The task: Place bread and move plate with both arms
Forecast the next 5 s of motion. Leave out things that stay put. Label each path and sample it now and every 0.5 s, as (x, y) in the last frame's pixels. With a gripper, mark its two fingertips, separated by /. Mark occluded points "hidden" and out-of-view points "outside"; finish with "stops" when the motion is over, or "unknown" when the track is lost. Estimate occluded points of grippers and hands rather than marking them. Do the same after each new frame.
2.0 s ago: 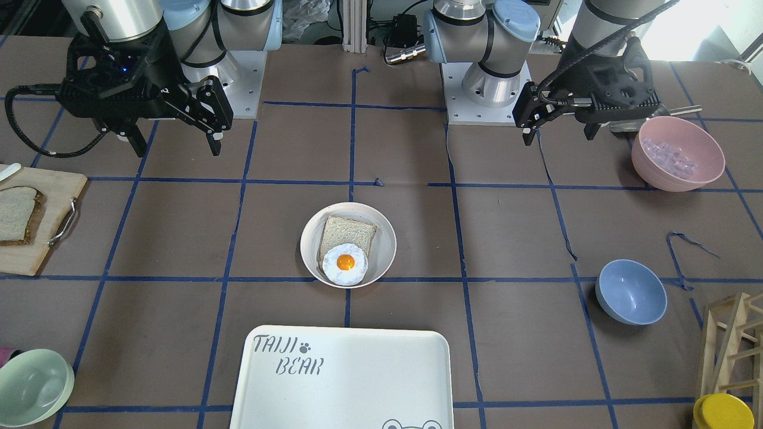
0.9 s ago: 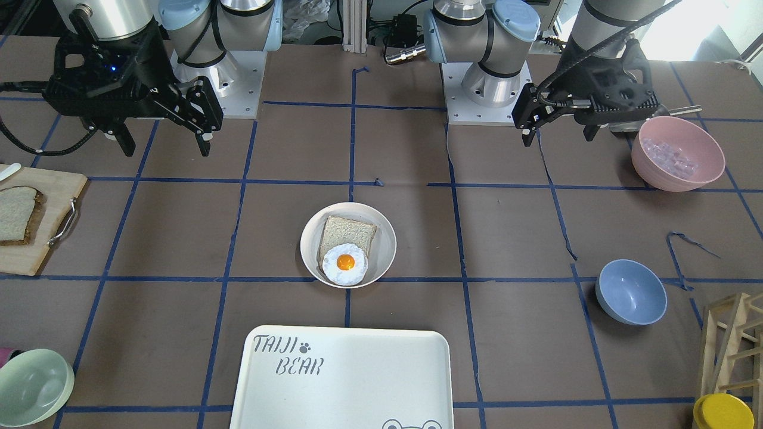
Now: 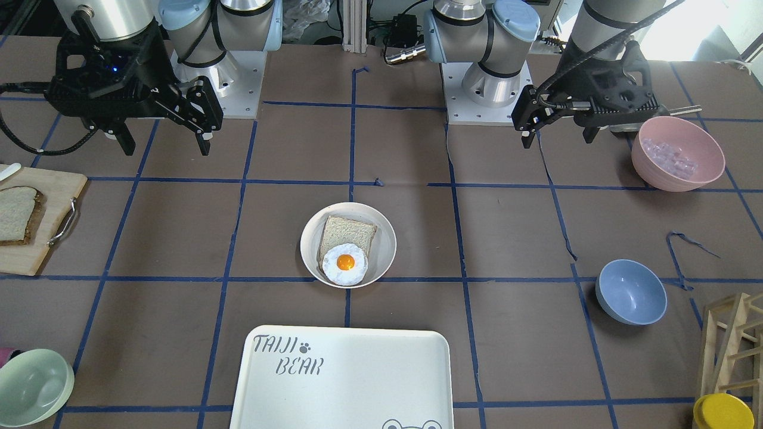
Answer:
robot's left gripper: (583, 139)/(527, 144) (581, 141)/(525, 146) (582, 141)/(525, 146) (583, 141)/(526, 146) (582, 142)/(526, 147) (581, 143)/(525, 148) (577, 141)/(521, 145) (570, 145)/(515, 149) stops
robot's right gripper: (204, 151)/(136, 151) (199, 150)/(130, 148) (164, 169)/(96, 166) (75, 192)/(16, 185) (48, 213)/(4, 205) (43, 219)/(15, 214) (43, 223)/(17, 219) (36, 221)/(27, 220) (33, 222)/(30, 222) (14, 217)/(13, 217) outside

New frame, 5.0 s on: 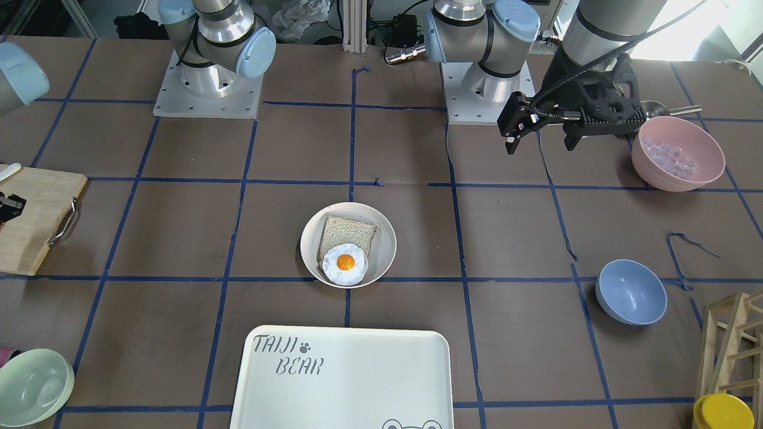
brown-crusted bread slice: hidden (100, 259) (242, 241) (283, 240) (321, 240) (334, 242) (335, 245) (336, 248) (341, 252) stops
robot's left gripper: (565, 146)/(511, 150) (565, 146)/(511, 150) (563, 147)/(509, 151) (563, 148)/(509, 151) (563, 148)/(509, 151) (564, 150)/(511, 154) (564, 155)/(511, 159) (565, 155)/(512, 160) (566, 155)/(513, 160) (567, 155)/(515, 160) (551, 183)/(502, 188)
robot's right gripper: outside (85, 233)/(84, 233) (262, 222)/(261, 221) (335, 214)/(334, 213) (353, 219)/(352, 219) (355, 226)/(354, 226) (356, 228)/(355, 228) (358, 236)/(357, 236) (368, 244)/(345, 235) (340, 249)/(291, 240) (267, 220)/(207, 223)

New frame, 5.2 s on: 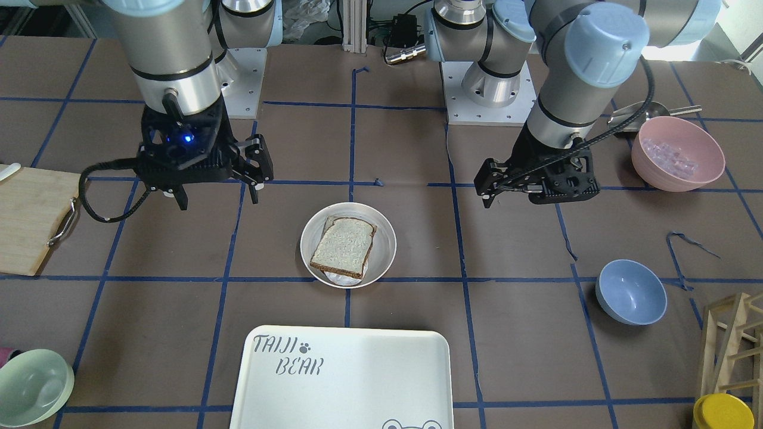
brown-crusted bread slice: (343, 247) (343, 247) (343, 247) (343, 247) (343, 247) (341, 252) (338, 258) (340, 280) (344, 311) (343, 349) (331, 385)
round white plate: (348, 244) (348, 244) (348, 244) (348, 244) (348, 244) (346, 249) (344, 254) (347, 276) (353, 305) (353, 343) (343, 379)
pale bread slice: (347, 241) (347, 241) (347, 241) (347, 241) (347, 241) (344, 246) (342, 252) (344, 273) (350, 302) (349, 339) (337, 374)
fried egg: (345, 263) (345, 263) (345, 263) (345, 263) (345, 263) (345, 269) (345, 276) (350, 299) (357, 332) (358, 372) (348, 410)
robot's left gripper: (536, 198)/(487, 203) (478, 233)/(436, 234) (435, 245)/(402, 245) (416, 249)/(387, 248) (411, 248)/(383, 248) (396, 248)/(390, 248) (391, 248)/(389, 248) (396, 250)/(394, 250) (410, 273)/(408, 273) (410, 329)/(408, 329) (396, 368)/(394, 368)
robot's right gripper: (254, 202)/(191, 207) (219, 168)/(152, 176) (212, 157)/(144, 162) (210, 156)/(143, 156) (214, 153)/(147, 155) (215, 153)/(149, 156) (214, 153)/(148, 156) (214, 154)/(148, 157) (212, 156)/(146, 158) (209, 157)/(141, 159) (207, 159)/(139, 161)

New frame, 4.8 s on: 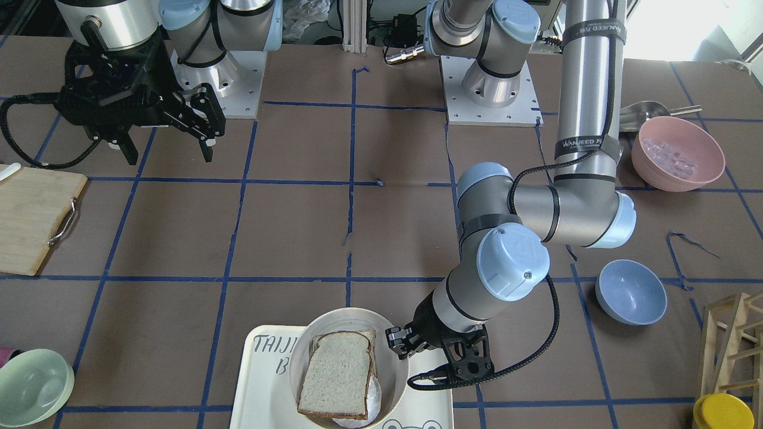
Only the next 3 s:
brown-crusted bread slice: (337, 374) (329, 389) (325, 397) stops
round white plate: (349, 368) (339, 382) (330, 389) stops
pale bread slice: (343, 363) (333, 378) (326, 385) stops
fried egg: (353, 399) (345, 412) (339, 417) stops
robot's left gripper: (403, 353)/(401, 353) (394, 375)/(392, 375) (386, 376)/(383, 376) (405, 370)/(373, 376) (453, 330)/(408, 342) (506, 247)/(454, 258) (535, 184)/(480, 186)

